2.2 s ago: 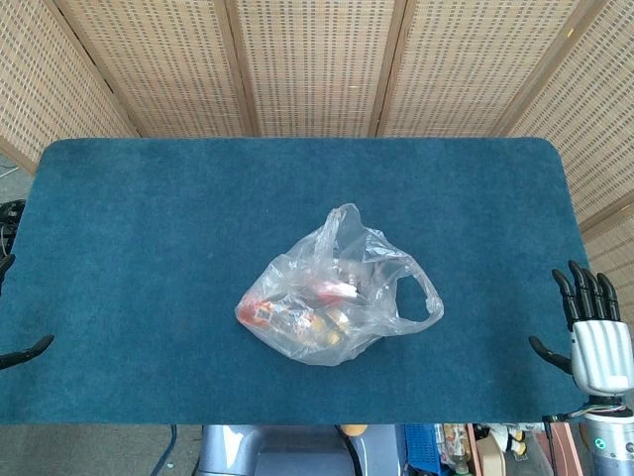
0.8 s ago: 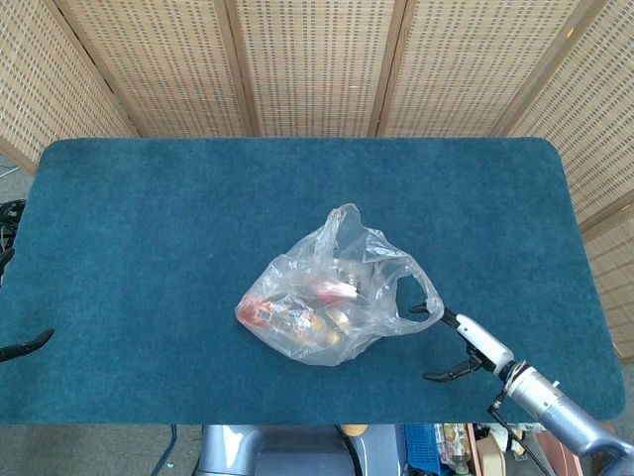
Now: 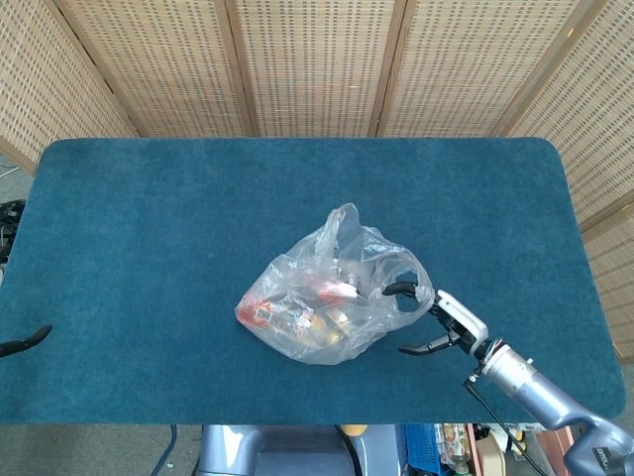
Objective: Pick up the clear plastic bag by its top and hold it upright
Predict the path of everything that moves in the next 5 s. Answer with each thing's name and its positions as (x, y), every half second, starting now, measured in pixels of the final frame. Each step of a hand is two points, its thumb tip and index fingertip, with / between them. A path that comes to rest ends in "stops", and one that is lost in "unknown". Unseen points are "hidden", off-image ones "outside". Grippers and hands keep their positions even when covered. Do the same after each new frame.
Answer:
clear plastic bag with groceries: (330, 294) (329, 292) (327, 291) (325, 290) (325, 288) (326, 286) (326, 284) stops
left robot hand: (52, 326)/(9, 246) (51, 325)/(7, 244) (55, 320)/(14, 239) (74, 298)/(44, 218) (148, 248)/(151, 193) (232, 234)/(256, 196) (288, 237)/(319, 207) (316, 237)/(344, 212) (322, 225)/(343, 199) (319, 215)/(342, 187) (316, 213)/(333, 196)
right robot hand: (398, 349)/(382, 293) (392, 318)/(367, 286) (380, 295)/(357, 292) (369, 281)/(354, 293) (371, 281)/(358, 291) (375, 274)/(363, 284) (383, 264)/(370, 276) (390, 259)/(375, 272) stops

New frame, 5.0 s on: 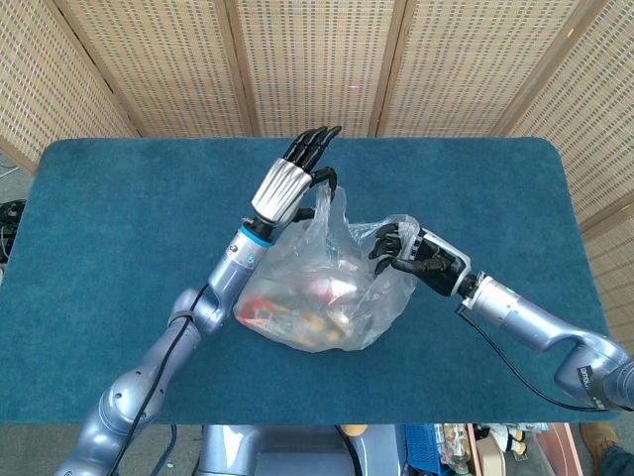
left robot hand: (316, 213)/(333, 196) (288, 216)/(298, 202) (302, 217)/(314, 203) (317, 206)/(332, 193) (324, 179)/(327, 140) (324, 167)/(324, 99) (320, 173)/(327, 109) (326, 180)/(341, 120) (341, 186)/(364, 126) (355, 188)/(383, 127) (366, 188)/(396, 126)
right robot hand: (391, 262)/(375, 274) (387, 265)/(372, 277) (386, 265)/(372, 278) (387, 266)/(373, 278) (386, 266)/(372, 278) (387, 261)/(373, 273) (388, 247)/(374, 259) (381, 236)/(364, 245) (371, 235)/(350, 239) (366, 232)/(344, 235) (356, 235)/(333, 239)

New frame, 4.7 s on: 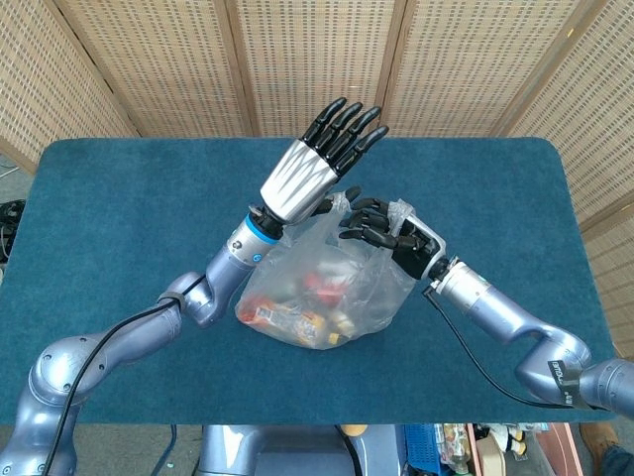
left robot hand: (360, 188)/(387, 128) (371, 188)/(401, 125) (375, 187)/(405, 125) (372, 185)/(402, 122) (370, 184)/(399, 120) (370, 184)/(399, 120) (368, 180)/(395, 117) (368, 180)/(394, 117) (370, 181)/(397, 116) (369, 182)/(396, 117) (365, 185)/(391, 120)
right robot hand: (362, 233)/(340, 236) (352, 237)/(329, 241) (350, 233)/(326, 238) (356, 229)/(334, 234) (356, 229)/(334, 233) (349, 231)/(332, 236) (348, 232)/(331, 237) (347, 234)/(334, 241) (345, 239)/(338, 248) (346, 238)/(341, 252) (351, 234)/(344, 256)

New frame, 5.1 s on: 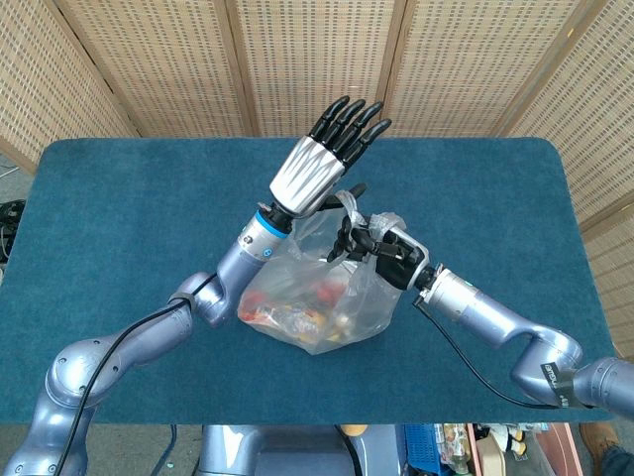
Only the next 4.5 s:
clear plastic bag with groceries: (326, 280) (326, 279) (326, 279) (327, 278) (327, 278) (329, 279) (331, 278) (332, 278) (329, 274) (348, 248)
left robot hand: (365, 185)/(390, 121) (353, 188)/(379, 118) (339, 201)/(372, 122) (333, 212)/(358, 127) (311, 204)/(324, 114) (258, 188)/(261, 93) (192, 185)/(186, 88) (109, 236)/(85, 149) (44, 295)/(0, 212) (40, 302)/(0, 222)
right robot hand: (352, 233)/(345, 257) (362, 232)/(346, 258) (364, 230)/(348, 257) (369, 228)/(352, 255) (371, 228)/(356, 255) (373, 225)/(362, 256) (375, 221)/(367, 251) (374, 219)/(366, 252) (369, 213)/(359, 244) (372, 174)/(359, 203)

